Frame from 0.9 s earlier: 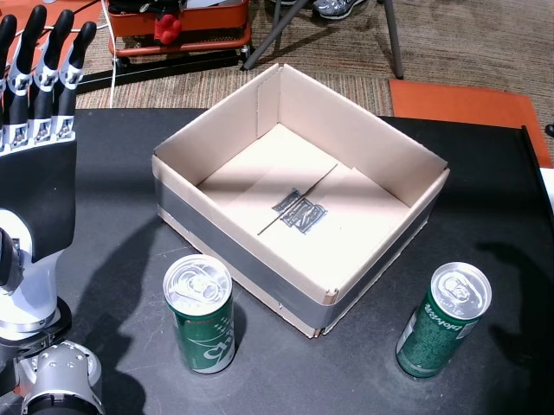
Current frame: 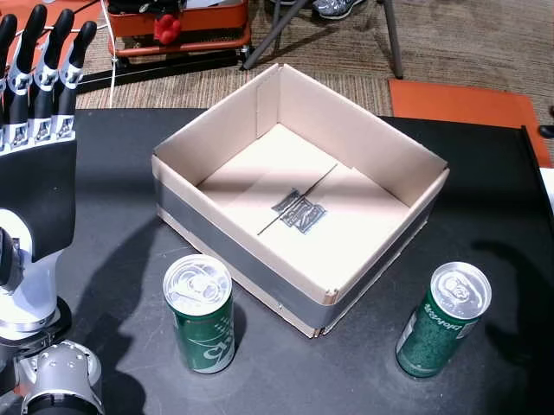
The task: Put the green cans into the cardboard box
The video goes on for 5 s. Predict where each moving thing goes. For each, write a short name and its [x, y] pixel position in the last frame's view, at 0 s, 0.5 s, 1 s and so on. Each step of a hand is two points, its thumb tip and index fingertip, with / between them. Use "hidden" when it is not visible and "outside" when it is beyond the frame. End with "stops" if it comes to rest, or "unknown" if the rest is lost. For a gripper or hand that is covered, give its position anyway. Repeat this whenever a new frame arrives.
left robot hand: [2, 237]/[10, 18] [1, 242]/[5, 21] [0, 246]/[2, 24] [0, 248]/[1, 25] [0, 250]/[0, 27] [0, 251]/[0, 27] [0, 249]/[1, 25] stops
right robot hand: outside outside [491, 239]/[488, 116] [464, 253]/[468, 133] [437, 268]/[448, 150] [424, 278]/[438, 165] [417, 287]/[431, 181] [405, 297]/[419, 205] [397, 308]/[410, 227] [390, 316]/[403, 241] [394, 316]/[406, 250]

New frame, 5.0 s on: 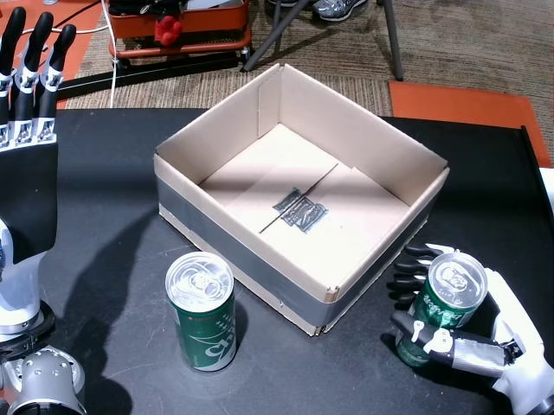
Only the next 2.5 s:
green soda can: [441, 310] [440, 307] [439, 304] [439, 302] [443, 300] [448, 299]
right robot hand: [394, 316]/[406, 250] [393, 314]/[404, 255] [392, 312]/[401, 260] [390, 310]/[399, 265] [399, 301]/[406, 270] [408, 291]/[413, 276]

